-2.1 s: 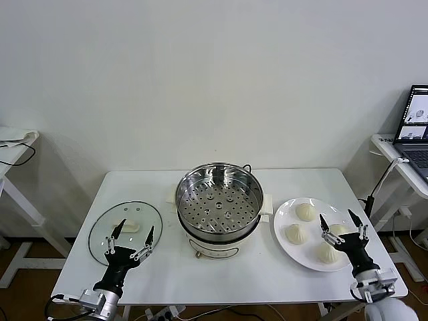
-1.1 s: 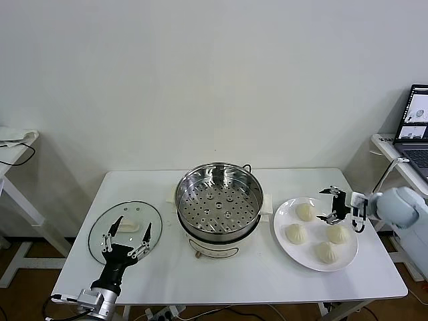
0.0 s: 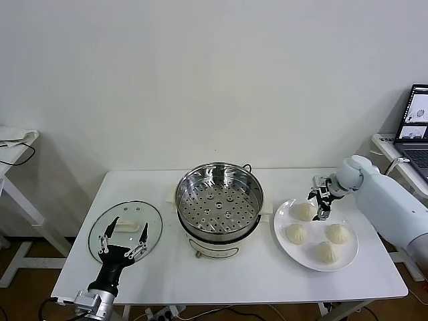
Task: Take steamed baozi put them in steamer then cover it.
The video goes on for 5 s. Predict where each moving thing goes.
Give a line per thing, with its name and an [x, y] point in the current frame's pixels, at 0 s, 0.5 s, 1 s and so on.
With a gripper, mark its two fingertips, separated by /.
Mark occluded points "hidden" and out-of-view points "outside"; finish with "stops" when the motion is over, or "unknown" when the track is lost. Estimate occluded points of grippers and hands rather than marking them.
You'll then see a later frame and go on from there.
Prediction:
white baozi: [306, 212] [305, 212] [304, 211] [309, 201] [300, 179] [261, 171] [234, 177] [223, 179] [221, 184] stops
robot's right gripper: [309, 199]/[313, 220] [308, 200]/[311, 219] [308, 201]/[312, 218] [310, 185]/[319, 203] [280, 164]/[299, 178] [240, 169]/[263, 175] [220, 173]/[241, 176] [214, 178]/[234, 181] [214, 181]/[234, 184] [214, 177]/[238, 183] [249, 161]/[273, 176]

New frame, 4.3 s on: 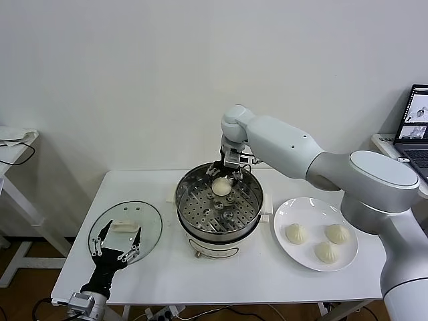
white baozi: [296, 233] [296, 233] [296, 233] [296, 233] [296, 233] [296, 233] [296, 233] [296, 232] [304, 225] [300, 205] [277, 193]
robot's right gripper: [213, 181]/[236, 185] [229, 163]/[254, 173] [283, 174]/[300, 196] [300, 199]/[311, 223] [302, 213]/[310, 236] [300, 221]/[307, 243] [297, 222]/[303, 243] [297, 223]/[303, 241] [308, 212]/[313, 231] [304, 188]/[311, 209] [268, 181]/[274, 203]

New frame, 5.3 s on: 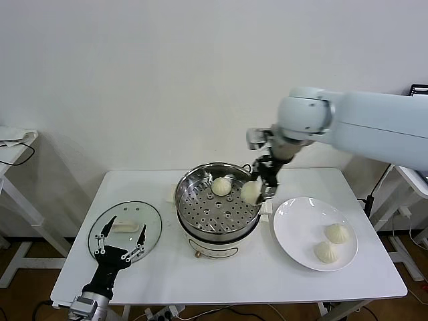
white baozi: [252, 193] [216, 195] [199, 199] [196, 202] stops
white baozi: [326, 252] [326, 252] [326, 252] [326, 252] [326, 252] [326, 252] [326, 252] [326, 252] [326, 252] [326, 251] [326, 240]
robot's left gripper: [113, 215]/[145, 223] [111, 215]/[142, 223] [112, 217]/[142, 225] [112, 218]/[142, 226] [116, 219]/[146, 228] [121, 219]/[152, 229] stops
robot's right gripper: [243, 182]/[248, 203] [210, 185]/[214, 204] [199, 189]/[202, 207] [203, 186]/[206, 209] [258, 182]/[265, 206] [315, 210]/[325, 236] [329, 227]/[339, 252] [326, 234]/[335, 259] [325, 238]/[334, 262] [324, 241]/[332, 261] [326, 232]/[334, 252]

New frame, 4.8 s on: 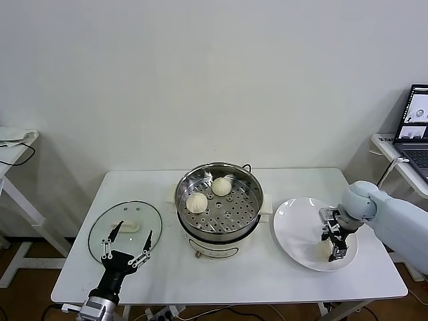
white baozi: [326, 250] [325, 226] [301, 185] [261, 171] [236, 185] [227, 197] [223, 208] [218, 219] stops
robot's right gripper: [326, 240]/[333, 259] [319, 209]/[328, 228] [287, 172]/[303, 189] [247, 166]/[269, 174] [224, 186]/[245, 188] [213, 205]/[234, 205] [211, 215]/[233, 215] [208, 222]/[230, 222] [212, 208]/[239, 212] [265, 191]/[289, 208] [319, 203]/[335, 225]

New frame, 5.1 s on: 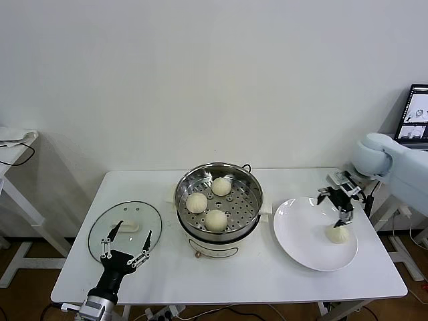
white baozi: [337, 233] [337, 233] [337, 233] [337, 233] [337, 233] [338, 224] [320, 201] [282, 191] [259, 193] [240, 196] [239, 200]
robot's right gripper: [325, 206]/[340, 229] [339, 214]/[350, 237] [338, 219]/[347, 242] [337, 221]/[346, 243] [338, 225]/[346, 243] [339, 215]/[346, 233] [319, 188]/[326, 209] [281, 179]/[287, 201] [250, 182]/[255, 203] [243, 185]/[247, 204] [242, 190]/[246, 208]

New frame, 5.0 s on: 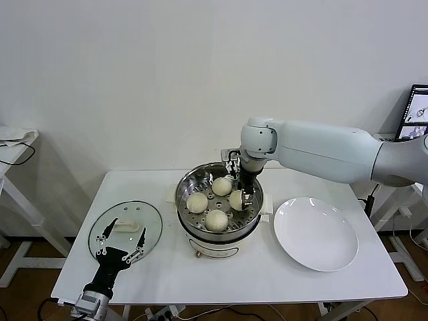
robot's left gripper: [115, 217]/[145, 226] [115, 217]/[145, 227] [115, 217]/[146, 227] [112, 212]/[143, 220] [113, 211]/[144, 218] [111, 209]/[143, 215] [110, 213]/[141, 221] [109, 224]/[130, 238] [114, 226]/[125, 241] [117, 216]/[125, 230] [119, 208]/[126, 222]
robot's right gripper: [242, 190]/[246, 208] [241, 188]/[246, 210] [249, 172]/[251, 196] [261, 142]/[254, 167] [297, 124]/[273, 141] [326, 166]/[297, 172] [335, 203]/[306, 203] [334, 214]/[306, 213] [334, 218]/[307, 216] [332, 221]/[305, 218] [331, 222]/[304, 220]

